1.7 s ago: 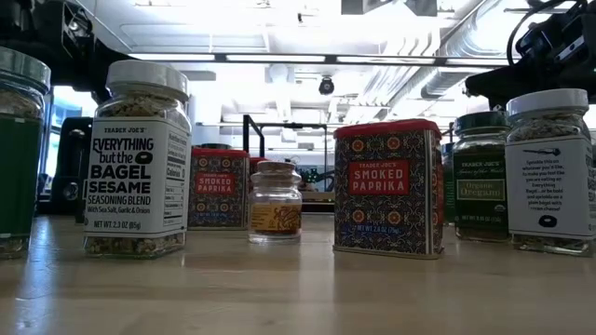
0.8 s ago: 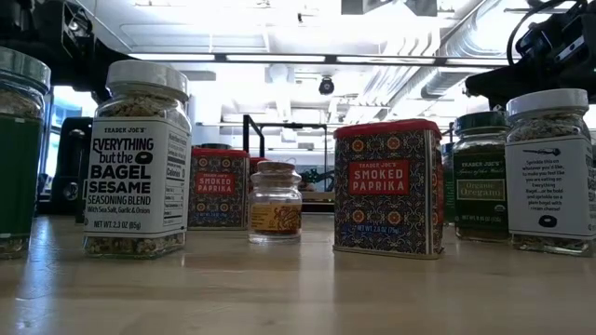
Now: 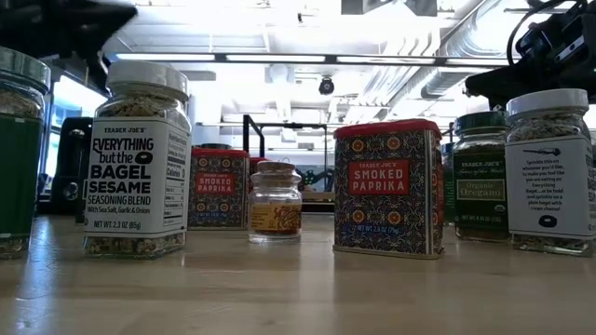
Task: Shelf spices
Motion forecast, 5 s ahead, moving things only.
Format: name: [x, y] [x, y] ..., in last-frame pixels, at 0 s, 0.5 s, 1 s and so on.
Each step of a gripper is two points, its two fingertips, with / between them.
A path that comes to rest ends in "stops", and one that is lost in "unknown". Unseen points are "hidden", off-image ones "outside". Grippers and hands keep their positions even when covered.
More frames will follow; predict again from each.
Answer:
robot's left gripper: [137, 8]/[137, 7] [168, 50]/[168, 44] [211, 70]/[221, 53] [214, 136]/[231, 127] [213, 149]/[234, 145] [212, 136]/[228, 138] [201, 110]/[218, 107] [207, 143]/[231, 139] [207, 146]/[229, 148] [208, 110]/[226, 111] [206, 143]/[218, 146]

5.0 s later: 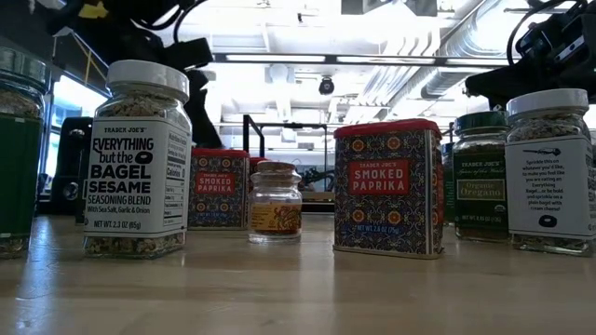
green-capped herb jar: [207, 183] [220, 183] [226, 182] [226, 182] [229, 179] [254, 139] [290, 105] [300, 144] [296, 162] stops
robot's left gripper: [206, 143]/[218, 146] [219, 147]/[217, 153] [228, 139]/[217, 140] [237, 149]/[222, 148] [240, 155]/[228, 156] [267, 108]/[268, 104] [291, 68]/[297, 61] [303, 126]/[312, 127] [295, 139]/[307, 138] [292, 134]/[305, 132] [272, 125]/[280, 125]

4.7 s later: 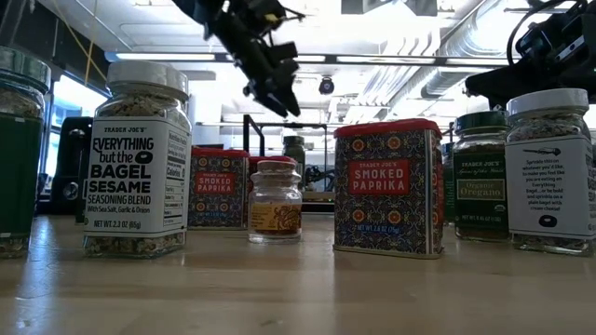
green-capped herb jar: [293, 164] [301, 163] [308, 163] [307, 164] [310, 164] [339, 162] [339, 162] [341, 163] [341, 163] [321, 161] [294, 167]
robot's left gripper: [285, 116]/[296, 115] [277, 135]/[283, 135] [312, 127]/[315, 126] [293, 120]/[296, 121] [300, 138]/[301, 138] [329, 123]/[329, 122] [328, 123]/[331, 123] [338, 142]/[344, 145] [343, 145]/[350, 147] [325, 144]/[332, 144] [293, 149]/[301, 150]

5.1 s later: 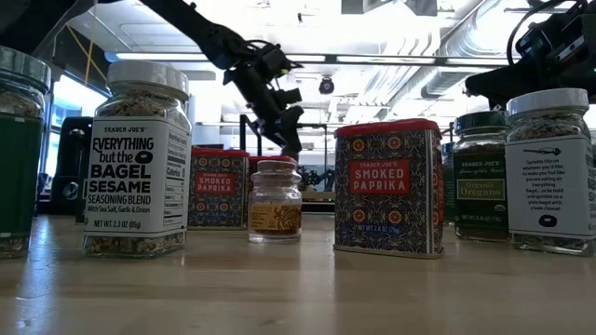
green-capped herb jar: [289, 168] [288, 168] [286, 168] [282, 167] [282, 167] [282, 167] [282, 167] [282, 167] [282, 167] [278, 167] [271, 167]
robot's left gripper: [289, 150]/[298, 151] [286, 152]/[295, 153] [284, 153]/[294, 154] [287, 139]/[297, 140] [284, 135]/[290, 136] [290, 123]/[295, 124] [286, 119]/[284, 119] [285, 148]/[282, 151] [283, 152]/[281, 155] [277, 154]/[277, 155] [267, 153]/[272, 153]

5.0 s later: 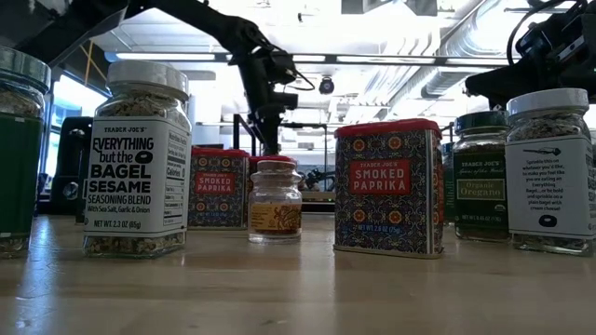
robot's left gripper: [267, 153]/[272, 153] [266, 152]/[271, 153] [267, 152]/[271, 153] [266, 151]/[271, 153] [266, 150]/[272, 152] [271, 129]/[278, 130] [273, 112]/[279, 109] [326, 49]/[325, 25] outside [216, 12]/outside [203, 22]/outside
robot's right gripper: [468, 84]/[468, 84] [468, 84]/[468, 84] [468, 84]/[468, 84] [468, 84]/[468, 84] [468, 84]/[468, 84] [468, 84]/[468, 84] [468, 84]/[468, 84] [468, 84]/[468, 84] [467, 84]/[467, 84] [486, 4]/[486, 4] outside

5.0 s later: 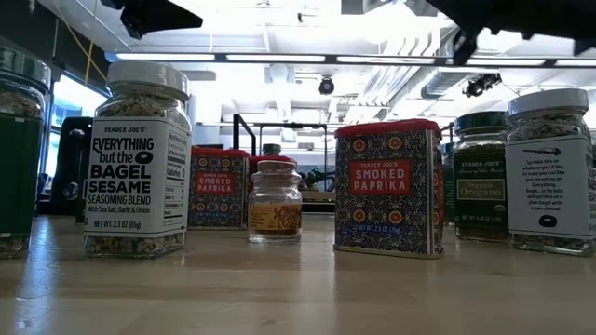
green-capped herb jar: [458, 184] [458, 184] [458, 184] [458, 184] [458, 184] [458, 184] [458, 184] [458, 184] [445, 179] [379, 151] [309, 122]
robot's left gripper: [203, 22]/outside [199, 27]/outside [196, 35]/[194, 9] [196, 34]/[194, 9] [196, 35]/[194, 9] [196, 35]/[194, 9] [196, 35]/[195, 11] [194, 39]/[192, 15] [194, 39]/[191, 13] [191, 29]/outside [184, 15]/outside
robot's right gripper: outside outside outside [359, 21]/[359, 21] [370, 65]/[370, 65] [412, 72]/[411, 73] [453, 112]/[439, 119] [476, 150]/[441, 153] [472, 169]/[444, 169] [368, 109]/[362, 109] [297, 129]/[300, 130]

